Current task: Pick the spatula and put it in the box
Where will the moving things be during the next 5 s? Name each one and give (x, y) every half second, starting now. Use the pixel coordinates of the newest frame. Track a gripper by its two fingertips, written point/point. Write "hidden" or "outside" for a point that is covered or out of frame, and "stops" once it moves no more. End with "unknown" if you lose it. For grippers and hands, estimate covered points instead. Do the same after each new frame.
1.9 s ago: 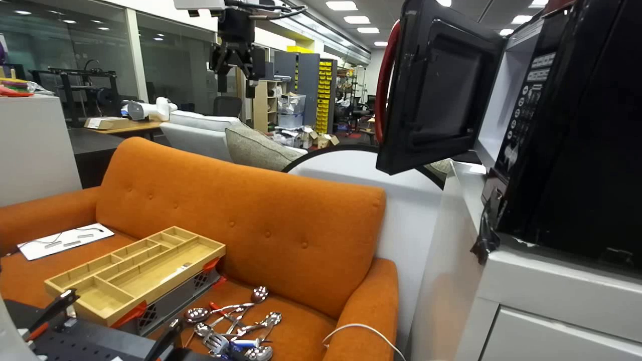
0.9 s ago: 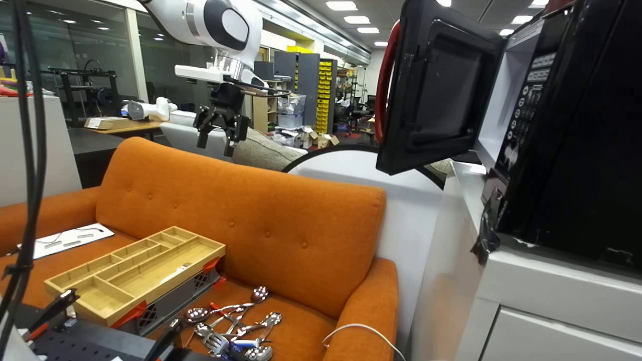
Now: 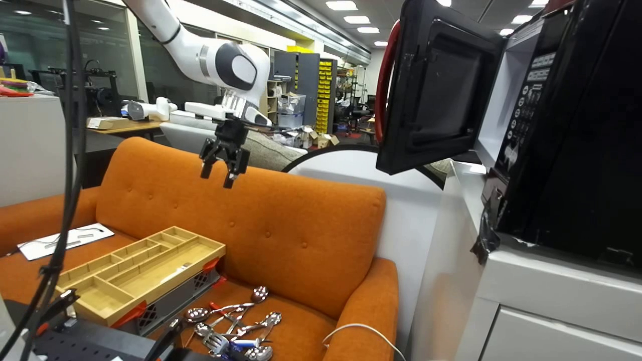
gripper: (228, 187)/(206, 178) (218, 229)/(203, 218) (218, 229)/(204, 218) (204, 257)/(199, 246) (188, 267)/(191, 257) (186, 269)/(191, 260) (184, 294)/(200, 282) (191, 303)/(208, 291) (198, 311)/(219, 301) (207, 344)/(234, 338) (216, 352)/(245, 347)

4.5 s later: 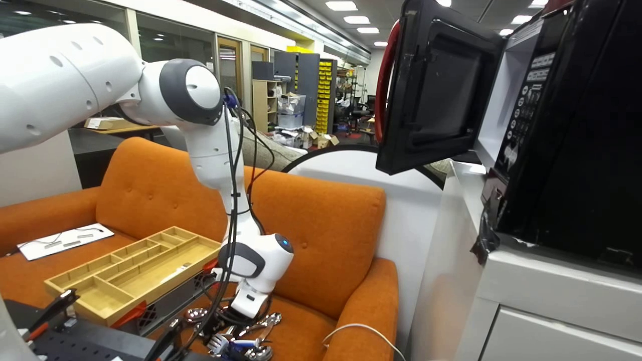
slotted spatula with blue block on handle: (237, 353) (237, 353) (237, 353) (237, 353) (238, 354) (241, 349) (236, 317) (216, 272) (192, 239) (175, 234) (173, 247)
gripper: (207, 343)/(233, 336) (215, 352)/(245, 347) outside/(249, 358) outside/(254, 356) outside outside (235, 332)/(241, 330) (222, 278)/(226, 275) (194, 256)/(198, 254) (177, 246)/(181, 245) (169, 260)/(173, 260)

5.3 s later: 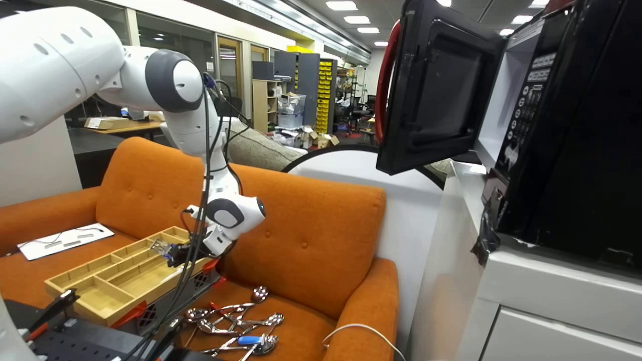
slotted spatula with blue block on handle: (172, 256) (178, 256) (176, 252) (173, 247) (176, 237) (178, 237) (180, 238) (181, 240) (179, 243) (175, 241) (173, 241)
gripper: (170, 266)/(174, 266) (176, 266)/(181, 266) (174, 264)/(178, 264) (167, 261)/(171, 261) (171, 248)/(175, 250) (172, 250)/(176, 251) (173, 249)/(176, 250) (171, 251)/(174, 252) (168, 254)/(171, 257) (163, 252)/(166, 254) (161, 252)/(165, 254)

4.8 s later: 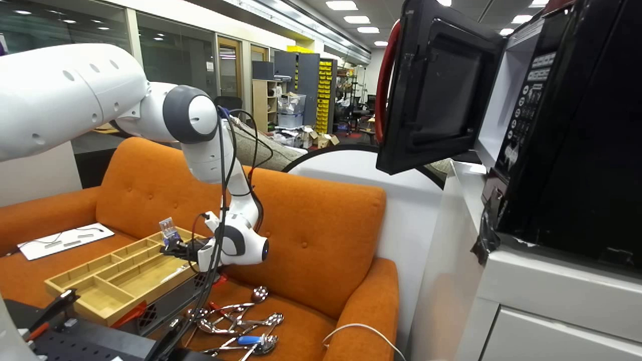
slotted spatula with blue block on handle: (173, 241) (175, 242) (177, 243) (178, 243) (173, 240) (169, 237) (169, 239) (172, 245) (170, 251) (168, 259) (167, 266)
gripper: (161, 252)/(164, 254) (161, 252)/(165, 254) (161, 248)/(164, 251) (163, 253)/(166, 256) (151, 249)/(153, 253) (150, 237)/(151, 241) (153, 236)/(154, 240) (158, 239)/(157, 243) (158, 239)/(157, 244) (157, 232)/(152, 244) (156, 226)/(147, 248)

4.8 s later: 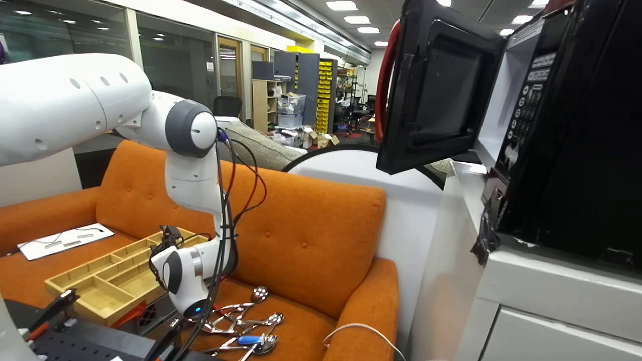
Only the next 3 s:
gripper: (160, 228)/(152, 246) (146, 231)/(140, 255) (143, 239)/(145, 265) (131, 241)/(141, 266) (83, 244)/(105, 264) (93, 257)/(121, 269) (93, 257)/(121, 269)

